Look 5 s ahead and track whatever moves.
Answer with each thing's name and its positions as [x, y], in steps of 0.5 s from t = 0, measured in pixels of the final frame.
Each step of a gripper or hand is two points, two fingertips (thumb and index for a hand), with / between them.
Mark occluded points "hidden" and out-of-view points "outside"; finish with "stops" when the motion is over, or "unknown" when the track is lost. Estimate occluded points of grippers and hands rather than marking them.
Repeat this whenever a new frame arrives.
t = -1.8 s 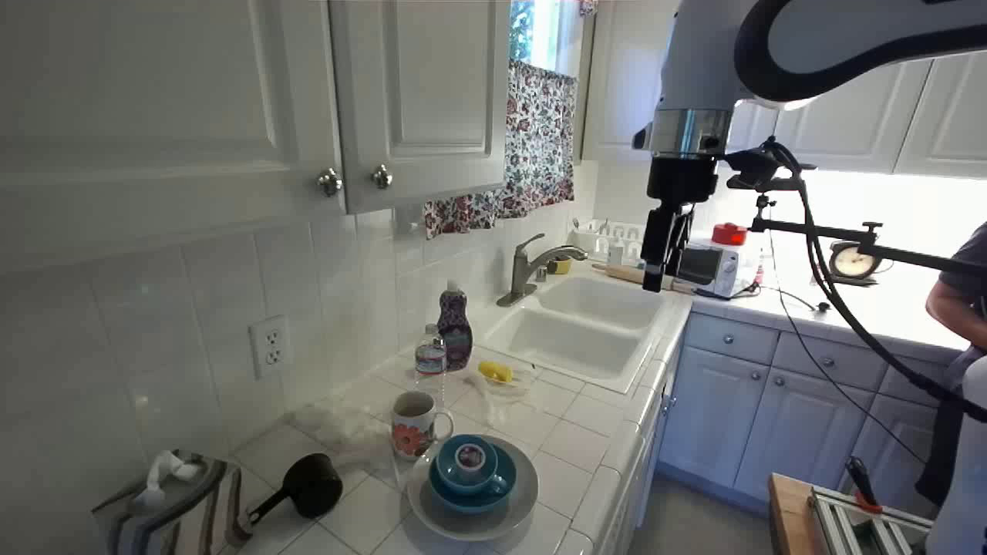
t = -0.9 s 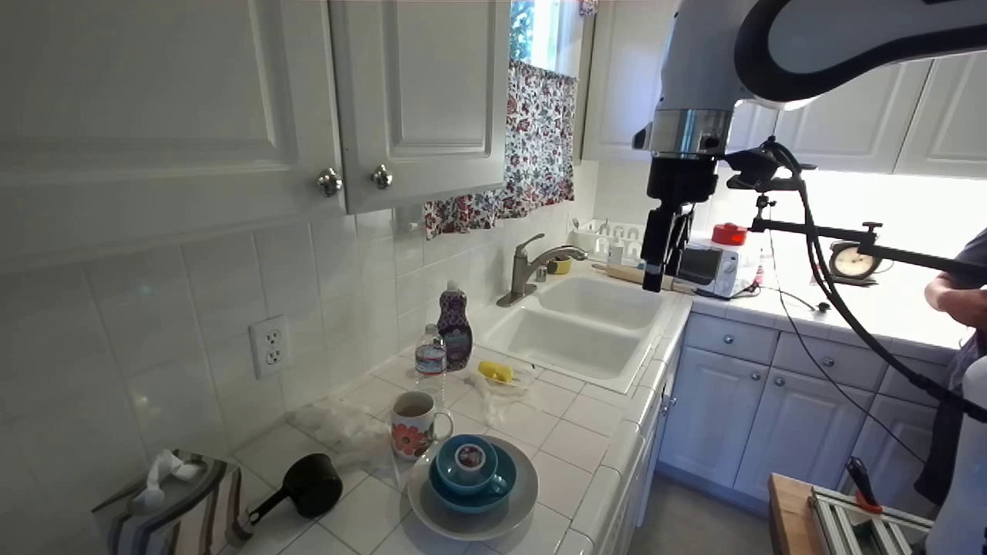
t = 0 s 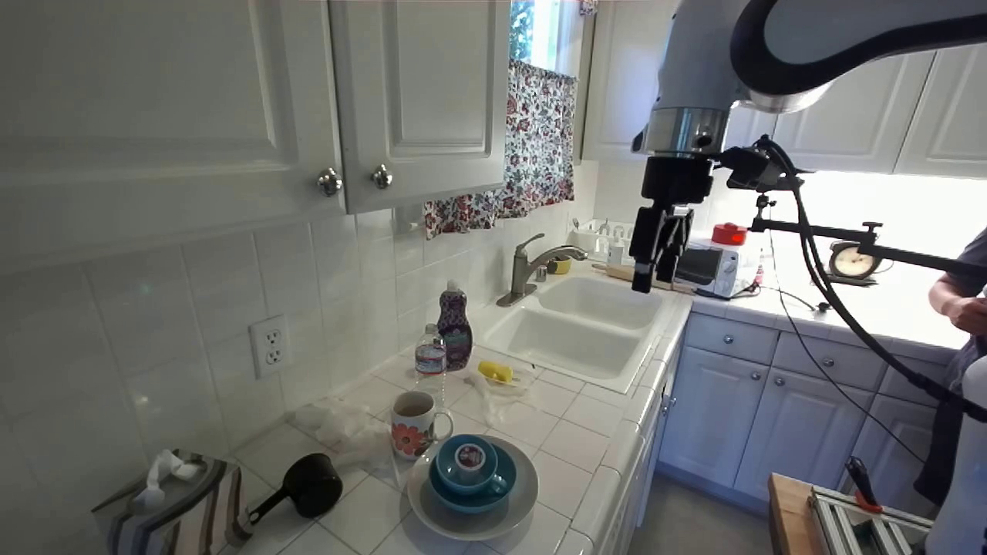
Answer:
person's hand: [976, 305]/[984, 319] [978, 336]/[974, 348] outside outside [959, 295]/[952, 313] [963, 326]/[964, 344] [948, 333]/[941, 351] outside outside outside outside
gripper: [662, 281]/[639, 290] [614, 303]/[573, 291] [511, 326]/[460, 297] [461, 376]/[411, 349] [453, 374]/[404, 345] [390, 411]/[341, 379] [345, 412]/[297, 381] [307, 431]/[252, 407] [304, 430]/[248, 407] [282, 430]/[222, 414] [250, 436]/[184, 428]

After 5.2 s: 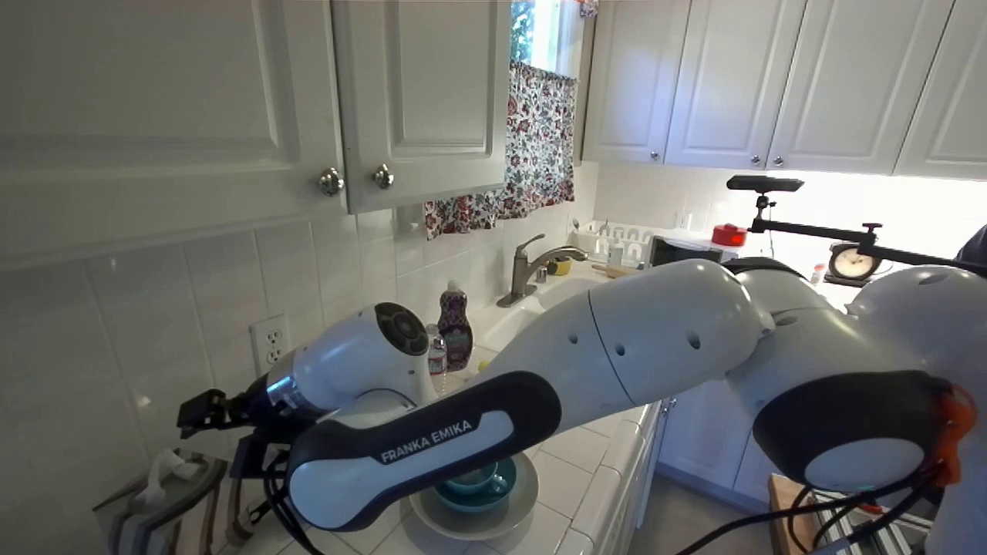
white tissue: [165, 478] [165, 478] [163, 480] [161, 483] [157, 487] [151, 491] [149, 491] [142, 488] [132, 483] [122, 479] [129, 459]
striped tissue box: [174, 520] [174, 520] [174, 520] [174, 520] [172, 522] [168, 526] [165, 531] [161, 533] [156, 533] stops
person's hand: outside outside [979, 325]/[984, 336] [979, 317]/[985, 327] outside [955, 293]/[964, 311] [954, 284]/[949, 305] [952, 279]/[940, 301] [950, 280]/[938, 302] [949, 280]/[936, 303] [957, 258]/[947, 275]
gripper: [251, 435]/[185, 430] [225, 446]/[154, 445] [194, 458]/[137, 461] [176, 464]/[161, 465] [154, 458]/[153, 458] [146, 473]/[146, 473] [141, 468]/[140, 467] [122, 442]/[121, 442] [73, 447]/[72, 447] [89, 404]/[88, 404] [89, 372]/[88, 372]

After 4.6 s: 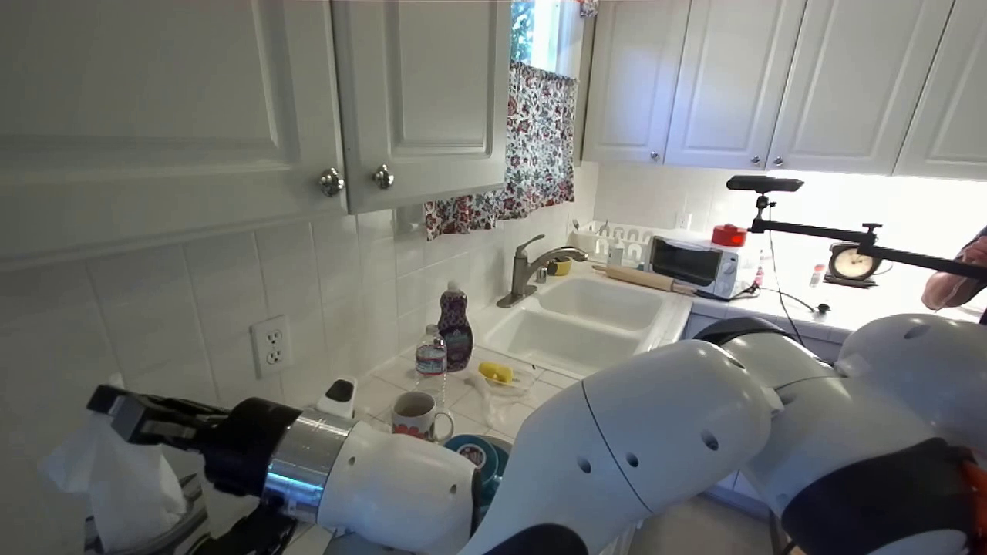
white tissue: [120, 478] [131, 455] [142, 432] [195, 443] [248, 455] [287, 457] [296, 439] [386, 389] [454, 364] [477, 371] [483, 389]
person's hand: [948, 281]/[936, 304] [959, 252]/[950, 268] [970, 224]/[964, 233] outside outside outside outside outside [919, 240]/[899, 253] [908, 249]/[890, 262] [892, 262]/[878, 275]
gripper: [90, 395]/[90, 395] [90, 366]/[89, 366] [137, 296]/[136, 296] [200, 332]/[199, 332] [252, 354]/[252, 354] [269, 364]/[268, 364] [300, 333]/[299, 333] [390, 290]/[389, 290] [466, 276]/[466, 276] [481, 337]/[481, 337] [504, 356]/[503, 356]

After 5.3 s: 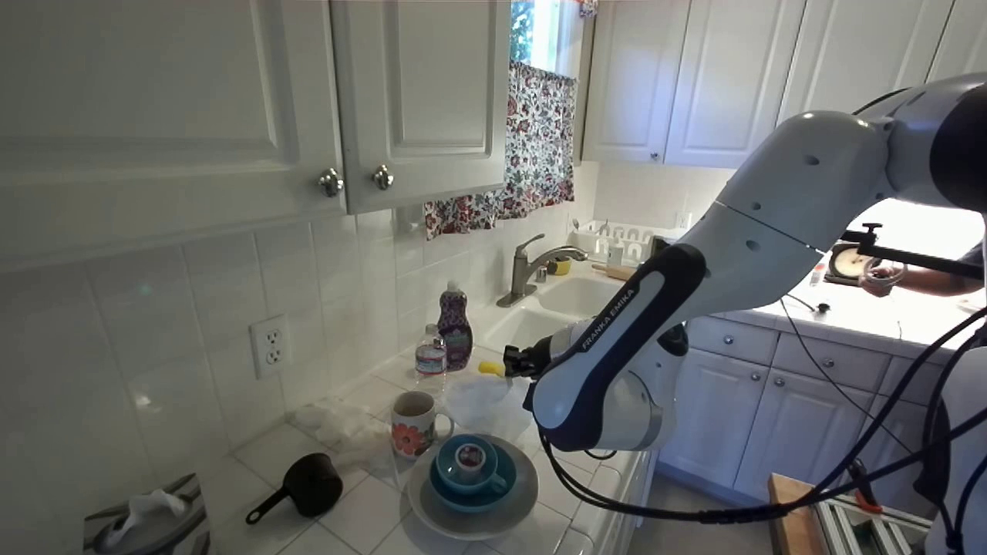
person's hand: [882, 270]/[870, 284] outside outside outside [974, 312]/[970, 326] [961, 325]/[958, 342] [952, 335]/[948, 353] outside outside outside outside
gripper: [506, 371]/[506, 371] [492, 395]/[491, 394] [488, 396]/[488, 395] [498, 389]/[498, 389] [515, 393]/[515, 392] [513, 398]/[513, 398] [511, 412]/[511, 412] [505, 420]/[505, 420] [505, 415]/[495, 416] [510, 419]/[481, 419] [508, 423]/[481, 421]

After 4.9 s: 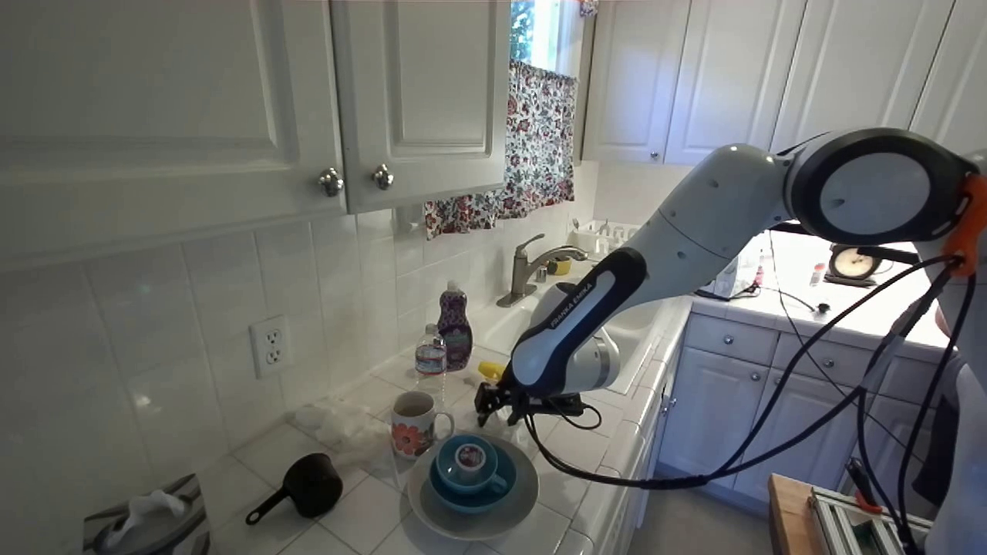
white tissue: [487, 416] [487, 416] [487, 416] [487, 416] [487, 416] [487, 418] [503, 412] [520, 407] [531, 408] [523, 418] [512, 416]
person's hand: outside outside outside outside outside outside outside outside [936, 284]/[924, 301] [923, 299]/[910, 316] [905, 298]/[893, 313]
gripper: [508, 423]/[480, 422] [511, 419]/[476, 416] [505, 382]/[471, 375] [516, 412]/[480, 408] [516, 415]/[479, 411] [511, 429]/[481, 430] [504, 423]/[493, 424] [541, 406]/[540, 406] [569, 410]/[568, 411] [535, 429]/[535, 429] [513, 426]/[512, 427]

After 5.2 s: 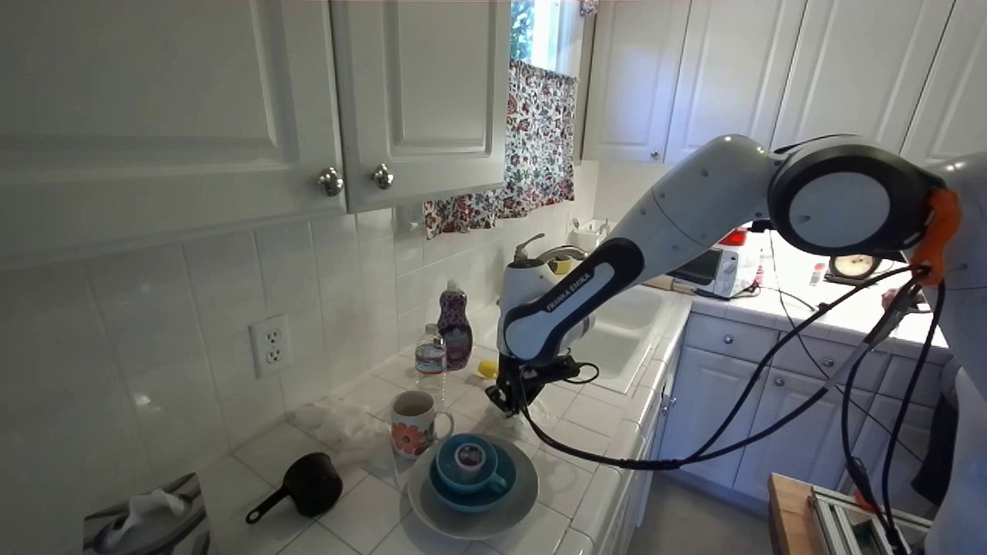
white tissue: [509, 413] [526, 409] [534, 418] [525, 425] [508, 426] [481, 419] [457, 413] [452, 412] [464, 416] [497, 425] [524, 432]
person's hand: [899, 293]/[887, 307] outside outside outside [923, 336]/[918, 353] [912, 364]/[903, 383] [905, 370]/[901, 390] outside outside outside outside
gripper: [513, 421]/[512, 421] [543, 409]/[542, 410] [549, 423]/[548, 423] [533, 443]/[533, 443] [507, 434]/[506, 435] [473, 427]/[472, 428] [447, 419]/[446, 420] [443, 418]/[443, 419] [465, 422]/[464, 423] [516, 436]/[516, 437] [548, 444]/[547, 445]

